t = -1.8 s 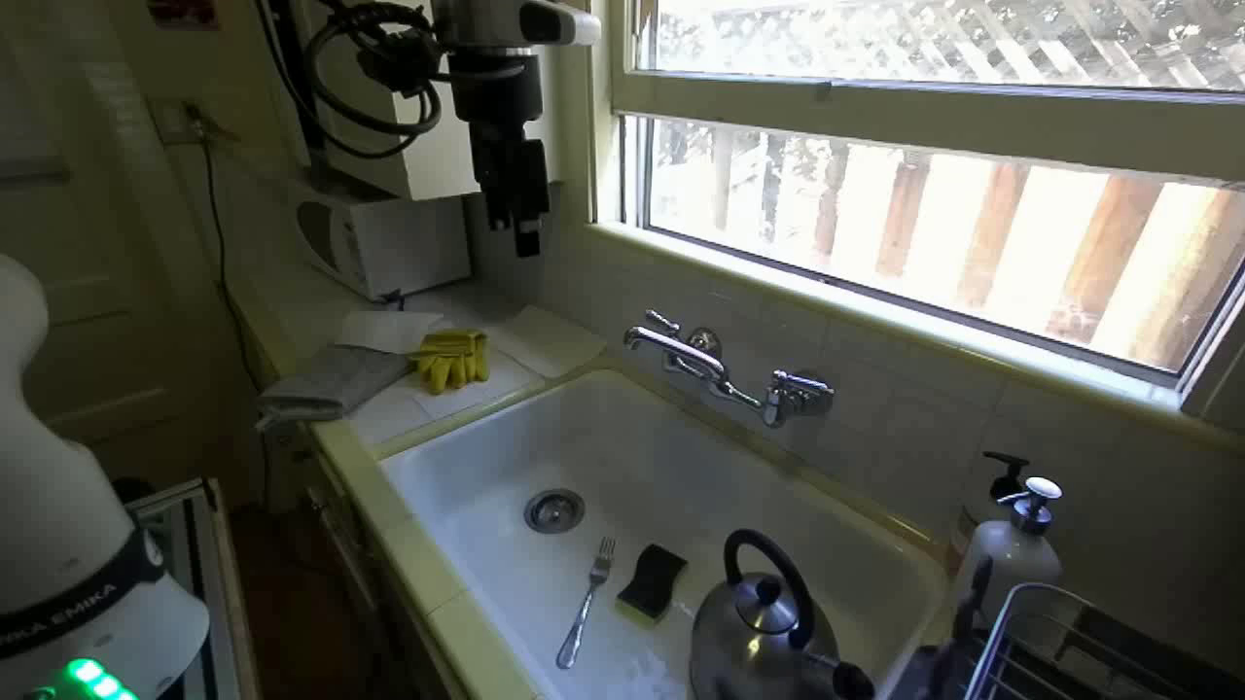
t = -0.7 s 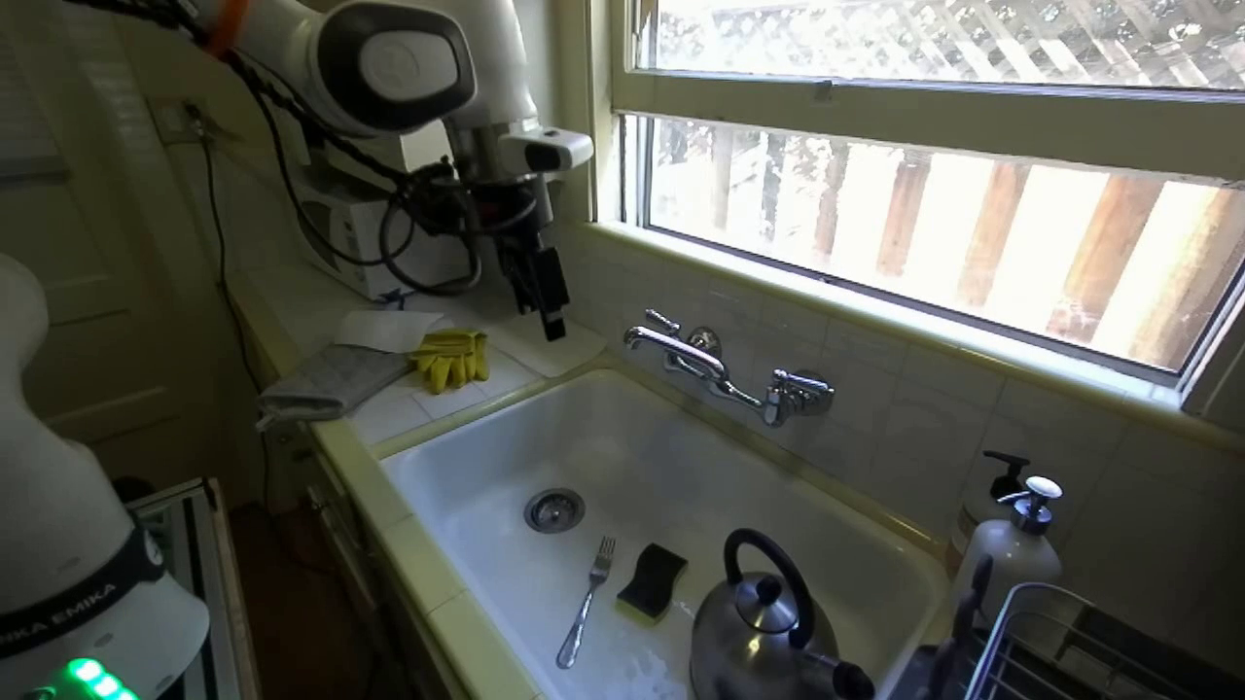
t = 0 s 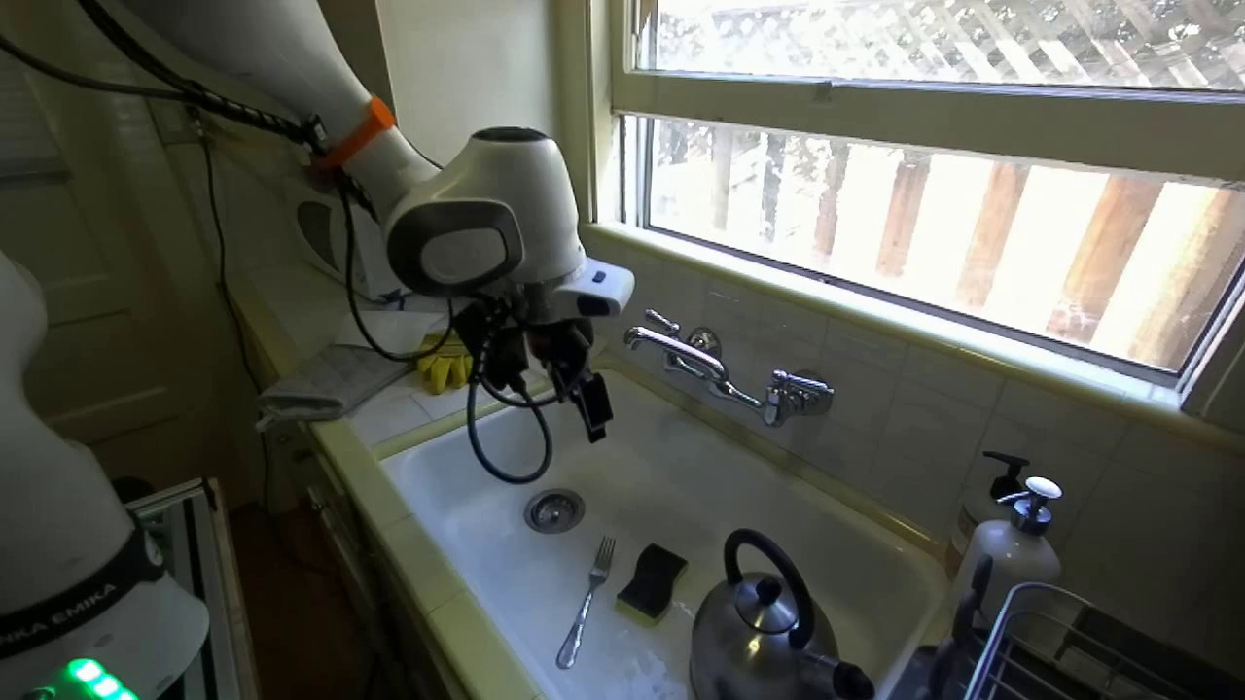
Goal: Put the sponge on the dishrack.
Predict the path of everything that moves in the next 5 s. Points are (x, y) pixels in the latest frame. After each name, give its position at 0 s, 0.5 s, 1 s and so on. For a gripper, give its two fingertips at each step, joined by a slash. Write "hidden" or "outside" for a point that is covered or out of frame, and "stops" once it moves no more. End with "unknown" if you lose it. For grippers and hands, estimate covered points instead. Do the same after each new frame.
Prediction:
gripper: (597, 438)/(567, 402) (606, 478)/(574, 440) (607, 474)/(575, 436) (621, 488)/(587, 457) (648, 514)/(611, 491) (652, 537)/(613, 516) (655, 555)/(616, 536) (659, 568)/(624, 550) (660, 571)/(637, 559) (659, 555)/(655, 553) (667, 544)/(665, 543)

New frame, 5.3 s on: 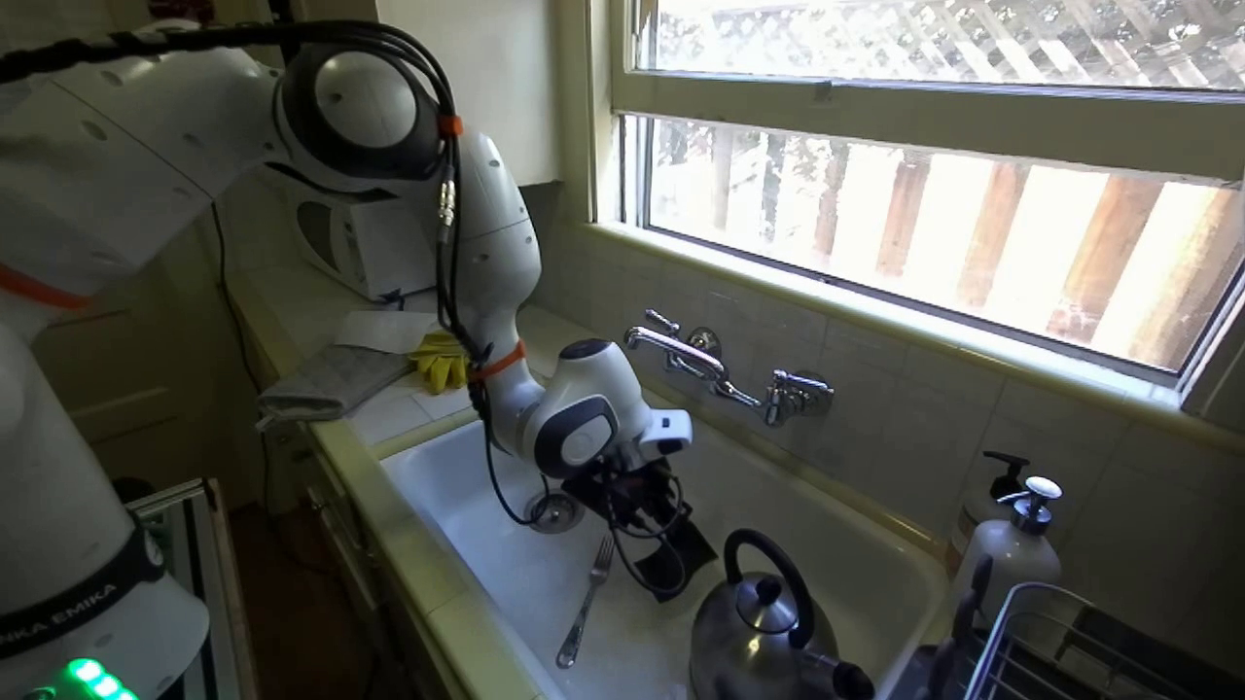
green and yellow sponge: (673, 562) (682, 554) (694, 533) (717, 514) (736, 506) (744, 498) (749, 504) (767, 526) (790, 551) (817, 578) (848, 605)
gripper: (676, 538)/(674, 537) (686, 533)/(683, 532) (695, 502)/(692, 500) (715, 482)/(713, 480) (744, 472)/(740, 470) (745, 461)/(741, 460) (749, 462)/(745, 460) (761, 483)/(756, 481) (791, 485)/(786, 483) (823, 526)/(817, 524) (856, 548)/(848, 545)

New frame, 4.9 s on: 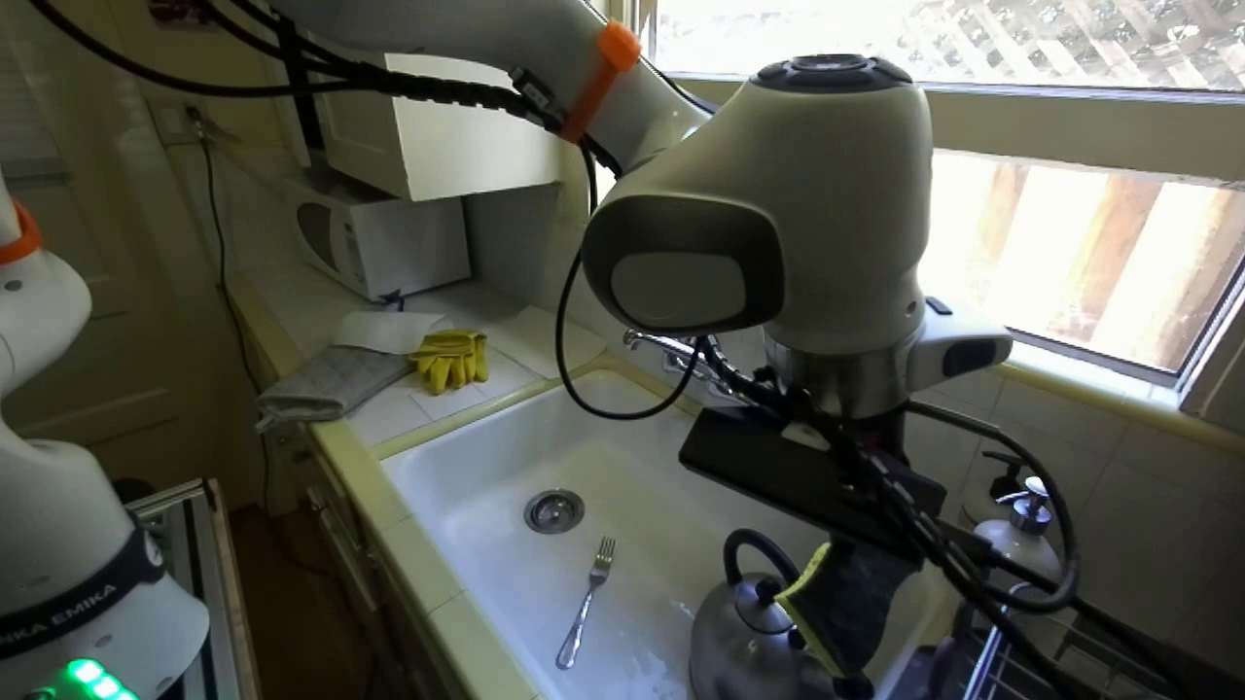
green and yellow sponge: (844, 601) (857, 614) (838, 611) (839, 615) (840, 620) (858, 629) (875, 639) (874, 645) (870, 651) (867, 657) (892, 661)
gripper: (849, 544)/(842, 541) (866, 555)/(859, 551) (863, 554)/(856, 549) (861, 590)/(856, 584) (878, 590)/(875, 583) (901, 617)/(899, 609) (928, 638)/(927, 630) (931, 637)/(930, 629) (919, 639)/(918, 632) (919, 647)/(918, 639) (954, 651)/(953, 643)

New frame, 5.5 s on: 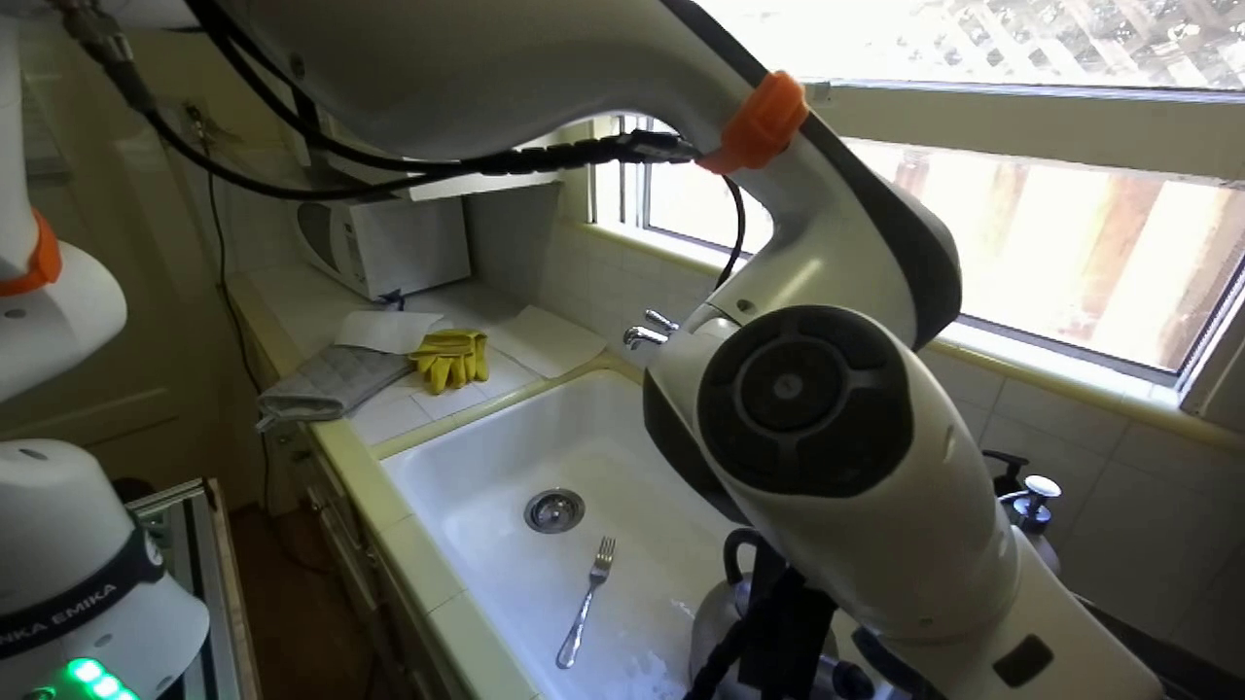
green and yellow sponge: (914, 665) hidden hidden (975, 661) (955, 659) (955, 659) (955, 659) (955, 659) hidden hidden (953, 653)
gripper: (989, 661)/(988, 652) (994, 652)/(993, 643) (1000, 636)/(999, 627) (989, 630)/(988, 622) (974, 638)/(973, 630) (976, 660)/(969, 609) outside/(952, 579) (978, 697)/(961, 569) outside/(928, 592) outside/(882, 582) (820, 617)/(785, 514)

